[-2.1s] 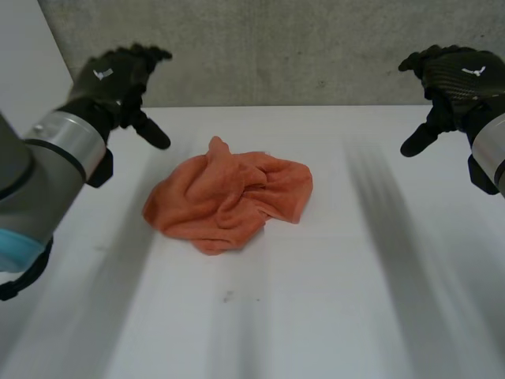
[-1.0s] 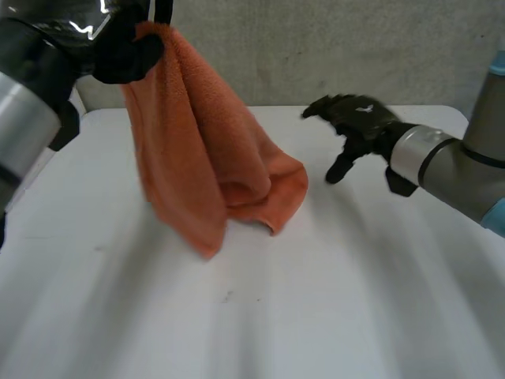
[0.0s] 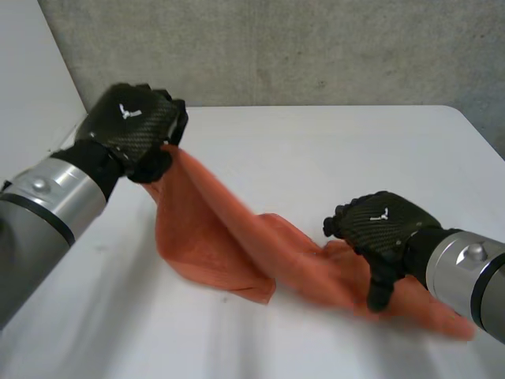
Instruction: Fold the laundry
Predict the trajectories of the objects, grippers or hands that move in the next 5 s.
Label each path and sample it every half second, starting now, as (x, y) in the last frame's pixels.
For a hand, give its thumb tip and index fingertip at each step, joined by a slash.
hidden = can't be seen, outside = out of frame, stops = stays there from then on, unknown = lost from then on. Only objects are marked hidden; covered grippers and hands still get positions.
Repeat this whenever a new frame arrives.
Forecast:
orange towel: (272, 252) (286, 257) (265, 249) (269, 252) (263, 251) (252, 230) (244, 213) (244, 210) (245, 207) (246, 209) (250, 228)
left robot hand: (167, 158)/(173, 144) (174, 139)/(180, 126) (174, 134)/(179, 120) (163, 151)/(168, 138) (148, 194)/(155, 179) (146, 232)/(154, 209) (143, 260)/(153, 232) (137, 251)/(149, 224) (130, 242)/(144, 217) (124, 236)/(140, 213) (122, 245)/(136, 221)
right robot hand: (376, 306)/(327, 232) (350, 261)/(318, 193) (339, 276)/(325, 249) (349, 264)/(342, 247) (374, 247)/(362, 229) (373, 248)/(363, 231) (373, 248)/(365, 234) (377, 248)/(369, 234) (381, 247)/(374, 235) (386, 251)/(377, 237) (388, 270)/(375, 243)

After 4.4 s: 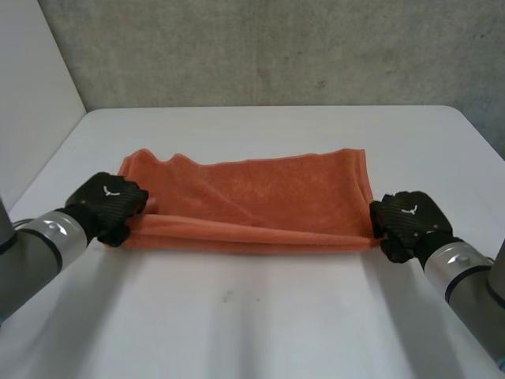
orange towel: (245, 205) (249, 224) (253, 243) (252, 250) (250, 238) (251, 180) (251, 191) (260, 213) (251, 221) (251, 221) (256, 208)
left robot hand: (125, 235)/(140, 212) (122, 243)/(137, 219) (120, 252)/(133, 227) (116, 264)/(128, 239) (111, 266)/(123, 242) (108, 222)/(118, 199) (119, 233)/(126, 209) (110, 287)/(137, 220) (95, 291)/(126, 232) (110, 282)/(124, 252) (77, 216)/(84, 200)
right robot hand: (385, 247)/(378, 235) (388, 266)/(375, 242) (390, 285)/(373, 248) (409, 293)/(388, 257) (431, 278)/(409, 251) (426, 201)/(413, 178) (404, 196)/(395, 175) (417, 237)/(412, 219) (412, 245)/(406, 226) (412, 248)/(406, 229) (450, 199)/(445, 181)

